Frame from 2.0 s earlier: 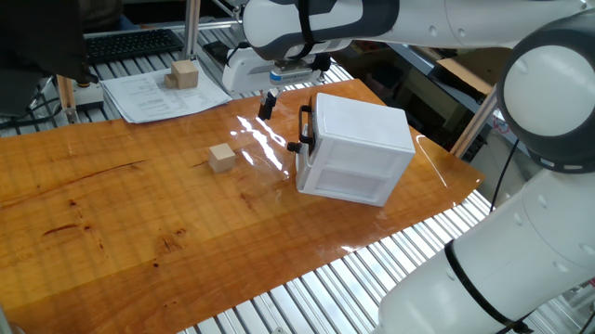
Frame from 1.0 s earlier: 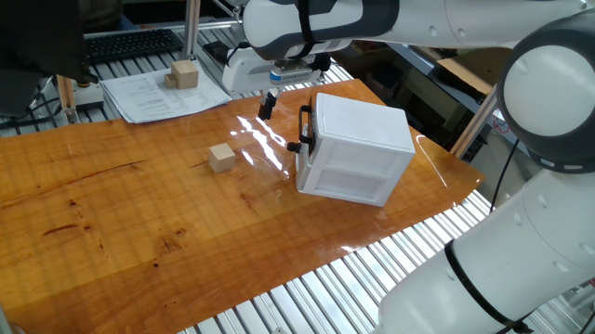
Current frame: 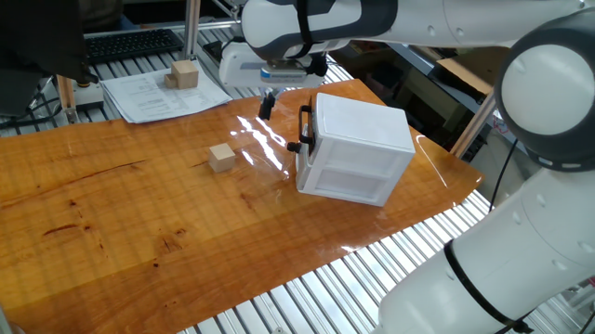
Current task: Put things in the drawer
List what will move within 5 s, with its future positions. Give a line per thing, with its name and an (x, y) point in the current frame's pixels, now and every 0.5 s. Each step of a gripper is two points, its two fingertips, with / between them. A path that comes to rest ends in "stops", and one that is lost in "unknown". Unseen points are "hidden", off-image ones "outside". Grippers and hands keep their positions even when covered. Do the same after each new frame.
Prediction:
gripper: (264, 118)/(264, 118) (260, 112)/(260, 112) (260, 107)/(260, 107) (262, 94)/(262, 94) (263, 90)/(263, 90) (262, 90)/(262, 90) (262, 89)/(262, 89) (264, 92)/(264, 92) (273, 95)/(273, 95) (280, 98)/(280, 98) (289, 104)/(289, 104)

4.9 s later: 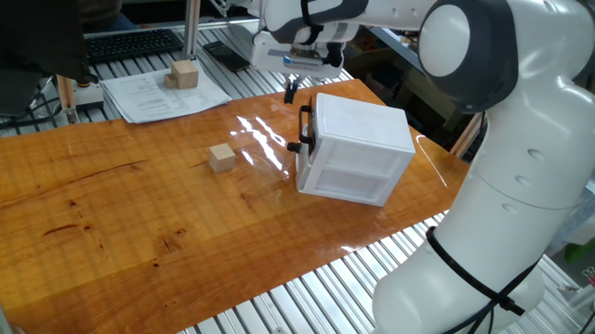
gripper: (287, 102)/(287, 102) (291, 107)/(291, 107) (291, 108)/(291, 108) (291, 108)/(291, 108) (291, 108)/(291, 108) (307, 110)/(274, 106) (302, 113)/(269, 108) (300, 116)/(267, 112) (301, 119)/(268, 115) (301, 122)/(268, 118) (300, 124)/(268, 120)

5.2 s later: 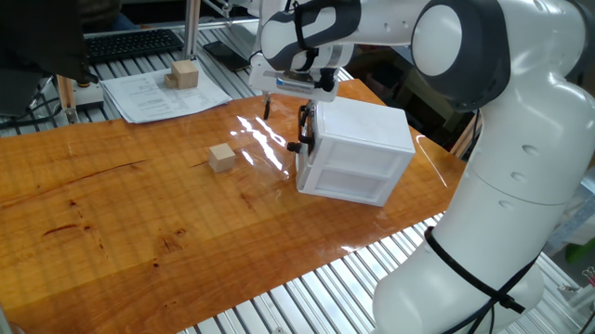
white drawer with black handle: (352, 135) (350, 135) (347, 134) (341, 133) (337, 133) (335, 132) (332, 132) stops
gripper: (300, 125)/(268, 120) (298, 124)/(266, 119) (294, 124)/(262, 118) (288, 123)/(255, 116) (284, 122)/(251, 114) (278, 121)/(245, 113) stops

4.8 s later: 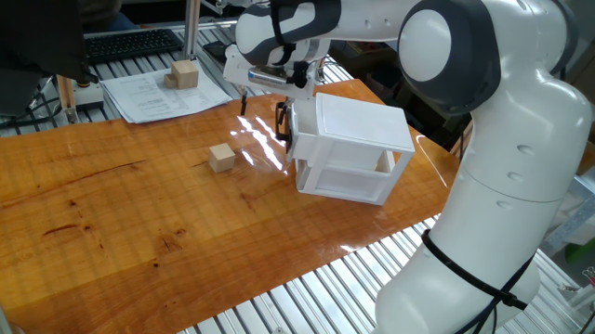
white drawer with black handle: (331, 132) (325, 131) (322, 131) stops
gripper: (278, 123)/(245, 115) (272, 123)/(239, 115) (267, 122)/(234, 113) (266, 122)/(232, 113) (266, 122)/(232, 113) (267, 118)/(233, 110) (265, 115)/(232, 105) (265, 115)/(232, 106) (262, 118)/(230, 105) (259, 120)/(229, 106) (255, 122)/(229, 105)

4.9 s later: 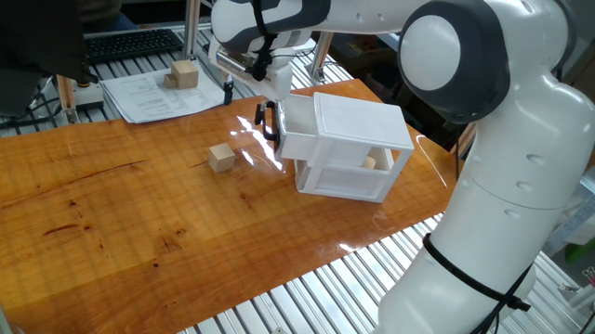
gripper: (257, 122)/(229, 106) (253, 123)/(229, 104) (251, 124)/(231, 103) (249, 124)/(230, 103) (249, 124)/(229, 103) (247, 126)/(228, 104) (241, 129)/(223, 107) (238, 133)/(220, 110) (233, 141)/(215, 118) (232, 145)/(214, 122) (229, 152)/(211, 129)

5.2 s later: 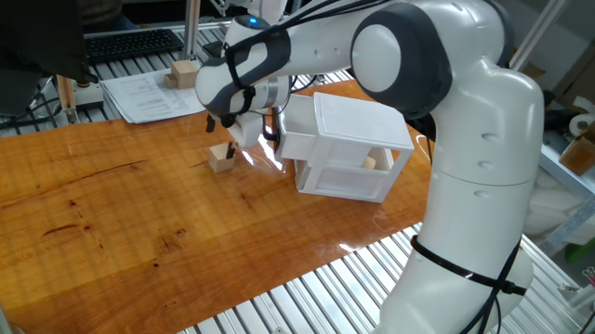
wooden cube: (221, 158) (221, 158) (221, 157) (221, 157) (221, 157) (221, 157) (220, 157) (222, 155) (226, 150) (228, 146) (230, 142)
gripper: (228, 155)/(210, 133) (228, 161)/(211, 139) (228, 164)/(210, 142) (229, 166)/(211, 144) (229, 167)/(212, 145) (229, 167)/(212, 145) (229, 167)/(212, 145) (226, 161)/(216, 150) (230, 154)/(220, 143) (231, 153)/(220, 143) (235, 148)/(222, 139)

